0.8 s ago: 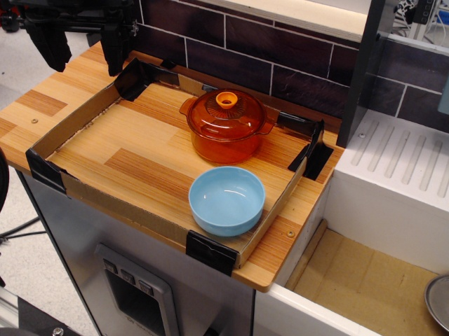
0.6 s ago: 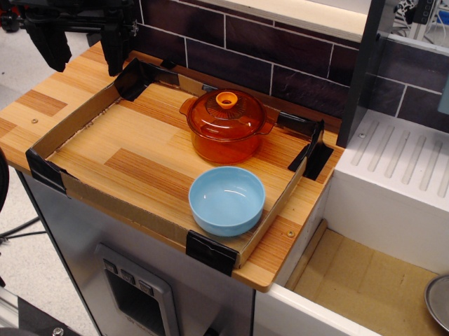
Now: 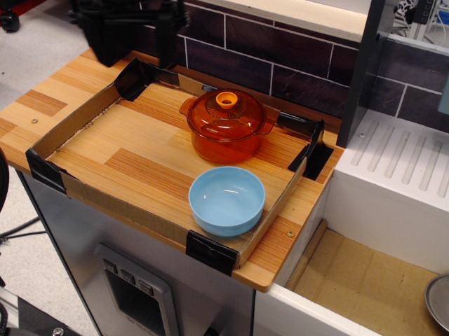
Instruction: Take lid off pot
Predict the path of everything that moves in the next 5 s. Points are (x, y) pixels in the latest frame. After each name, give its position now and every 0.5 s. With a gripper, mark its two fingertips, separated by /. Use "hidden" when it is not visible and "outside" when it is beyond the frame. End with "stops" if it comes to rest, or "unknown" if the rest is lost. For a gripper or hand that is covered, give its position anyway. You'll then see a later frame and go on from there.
transparent orange lid: (227, 114) (227, 114) (227, 114) (227, 114) (227, 114) (231, 113) (218, 89) (171, 91) (123, 105) (113, 118) (114, 154)
black robot gripper: (108, 65)/(166, 68) (165, 75)/(221, 76) (200, 85)/(254, 85) (203, 96)/(255, 98) (205, 111)/(256, 114) (216, 111)/(246, 114) (203, 85)/(231, 86) (152, 86)/(179, 86) (101, 101)/(127, 102) (92, 115)/(118, 117) (86, 123)/(120, 127)

